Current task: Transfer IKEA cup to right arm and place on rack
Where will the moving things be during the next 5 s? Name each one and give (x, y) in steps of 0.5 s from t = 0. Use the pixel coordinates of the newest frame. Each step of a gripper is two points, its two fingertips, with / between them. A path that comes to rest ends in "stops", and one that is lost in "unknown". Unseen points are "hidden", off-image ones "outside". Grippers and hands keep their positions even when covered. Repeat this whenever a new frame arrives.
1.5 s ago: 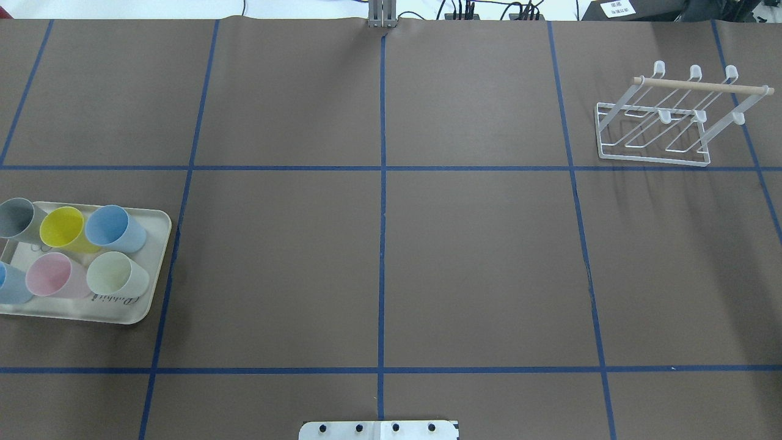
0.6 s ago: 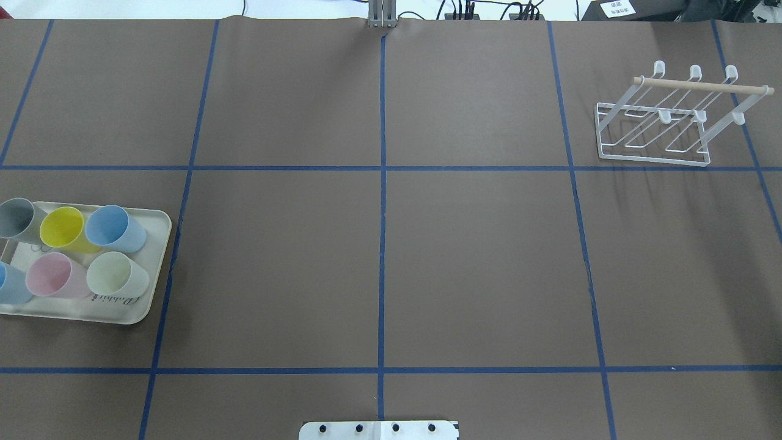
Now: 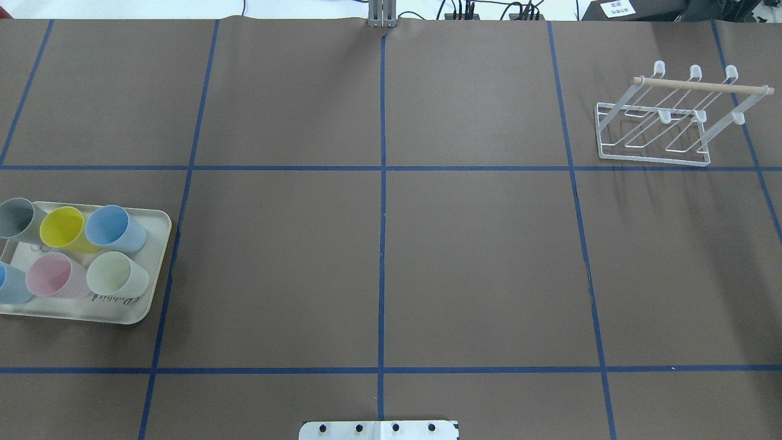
grey cup: (23, 221) (23, 221) (23, 221) (23, 221) (23, 221) (23, 221) (22, 222) (21, 224) (23, 224) (16, 205) (23, 166)
robot's left gripper: outside outside outside outside outside outside/(3, 218) outside outside (3, 221)/(4, 221) outside outside
robot's right gripper: outside outside outside (737, 212)/outside (723, 218)/(774, 212) (721, 220)/(772, 214) (721, 220)/(772, 214) (722, 221)/(772, 215) (720, 220)/(771, 214) (708, 210)/(757, 202) (650, 166)/(688, 151)

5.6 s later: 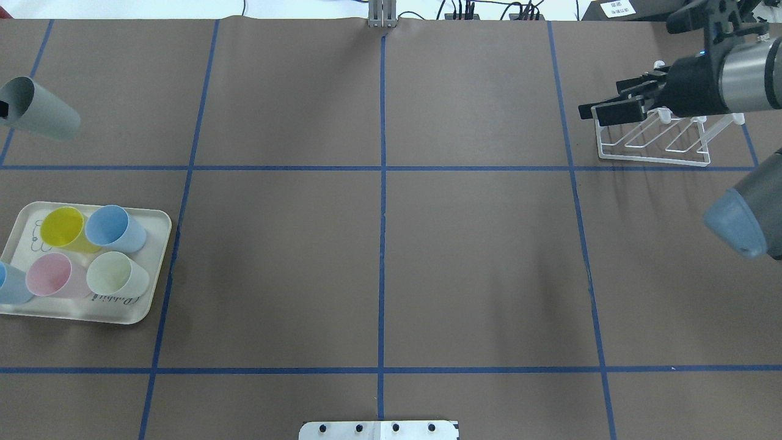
grey cup: (40, 109) (71, 86) (104, 72) (155, 69) (206, 62) (245, 80) (265, 96) (277, 105) (288, 115) stops
robot's left gripper: (5, 111)/(6, 111) (35, 96)/(36, 95) (59, 82)/(60, 81) (126, 82)/(127, 81) (169, 74)/(171, 72) (211, 92)/(212, 90) (237, 115)/(239, 114) (248, 127)/(250, 125) stops
robot's right gripper: (578, 112)/(612, 89) (503, 111)/(537, 79) (390, 133)/(426, 93) (322, 153)/(363, 107) (303, 168)/(343, 117) (293, 167)/(335, 114) (286, 165)/(328, 109) stops

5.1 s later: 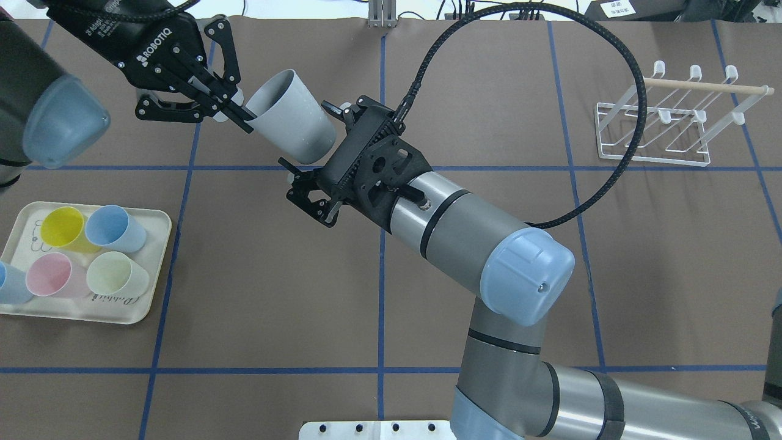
grey cup: (291, 116) (290, 118) (290, 119) (290, 120) (304, 118) (338, 110) (402, 91) (520, 75) (652, 72) (746, 79) hidden
robot's left gripper: (254, 127)/(256, 125) (255, 126)/(256, 125) (255, 127)/(256, 125) (247, 133)/(265, 115) (200, 118)/(252, 60) (153, 91)/(199, 41) (82, 118)/(124, 99) (16, 129)/(58, 122) outside/(30, 123) outside/(25, 130) outside/(26, 132)
robot's right gripper: (284, 161)/(324, 109) (280, 159)/(319, 108) (280, 156)/(314, 111) (281, 155)/(311, 114) (291, 153)/(322, 113) (331, 145)/(362, 108) (393, 130)/(421, 95) (519, 115)/(541, 77) (667, 101)/(678, 57) outside/(778, 54) outside

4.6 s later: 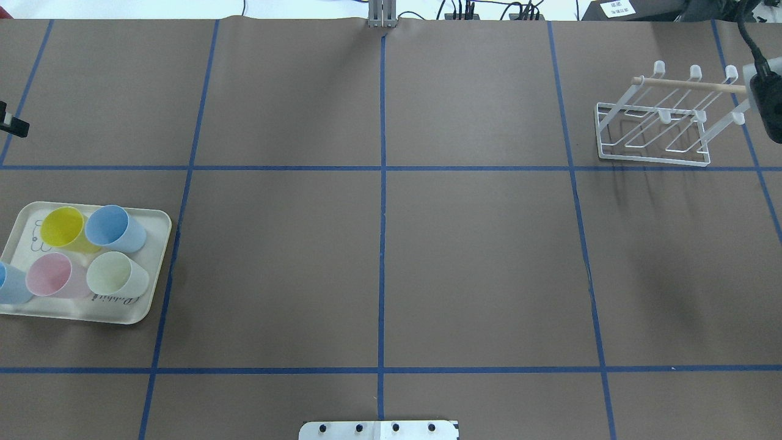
grey cup: (770, 81) hidden hidden hidden hidden hidden hidden (722, 130) (722, 130) (722, 130) hidden
robot's left gripper: outside/(25, 131) outside/(26, 132) outside/(27, 133) outside/(28, 133) outside/(28, 133) outside/(28, 133) outside/(28, 133) outside/(26, 133) outside/(10, 139) outside outside/(30, 214)
robot's right gripper: outside outside outside/(780, 72) outside/(767, 77) outside/(758, 80) outside/(747, 78) outside/(735, 69) (734, 102)/(707, 60) (671, 129)/(683, 76) (603, 145)/(639, 104) (546, 162)/(586, 128)

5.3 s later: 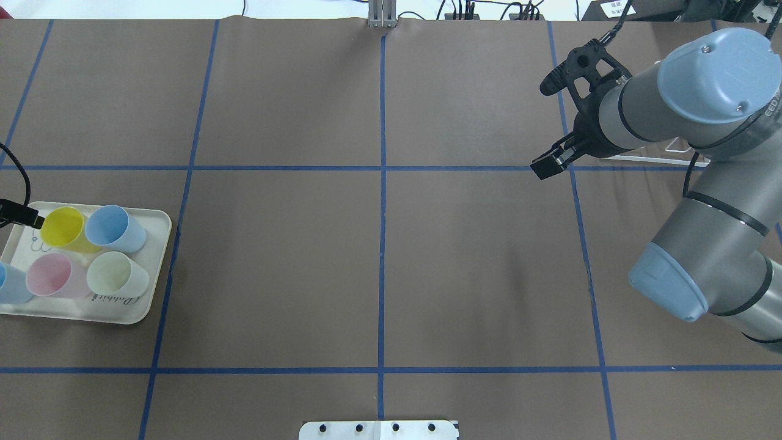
yellow cup: (71, 230) (71, 230) (71, 230) (72, 235) (59, 210) (45, 167) (70, 132) (123, 105) (177, 93) (235, 93) (254, 100)
robot's left gripper: outside/(40, 223) (7, 218)/(46, 226) (24, 225)/(57, 232) (46, 231)/(47, 231) (37, 218)/(38, 218) (13, 164)/(15, 164) (35, 134)/(37, 134) (84, 109)/(85, 109) (140, 103)/(141, 102) (198, 103)/(200, 102) (228, 96)/(229, 95)
robot's right gripper: (537, 166)/(577, 133) (536, 168)/(576, 135) (538, 169)/(578, 136) (539, 170)/(578, 137) (536, 169)/(575, 136) (524, 171)/(563, 136) (485, 151)/(524, 115) (432, 142)/(471, 102) (369, 142)/(405, 98) (325, 155)/(360, 109) (301, 162)/(338, 112)

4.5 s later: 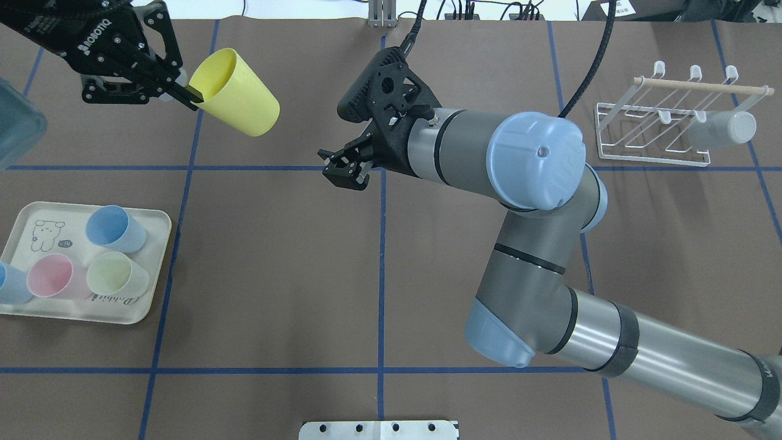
yellow cup: (235, 93) (254, 100) (273, 107) (289, 112) (290, 111) (291, 110) (290, 113) (288, 117) (289, 117) (303, 118) (342, 108)
robot's left gripper: (198, 104)/(199, 102) (228, 96)/(229, 95) (243, 113)/(245, 112) (252, 121)/(253, 120) (254, 120)/(255, 119) (254, 120)/(256, 119) (254, 120)/(256, 119) (254, 120)/(256, 118) (239, 128)/(274, 95) (211, 113)/(260, 64) (160, 91)/(205, 48)
robot's right gripper: (325, 155)/(360, 108) (301, 162)/(338, 112) (291, 157)/(330, 107) (292, 154)/(331, 104) (290, 159)/(328, 108) (287, 160)/(324, 108) (286, 161)/(320, 112) (286, 158)/(312, 119) (288, 157)/(313, 119) (303, 159)/(328, 122) (340, 146)/(365, 113)

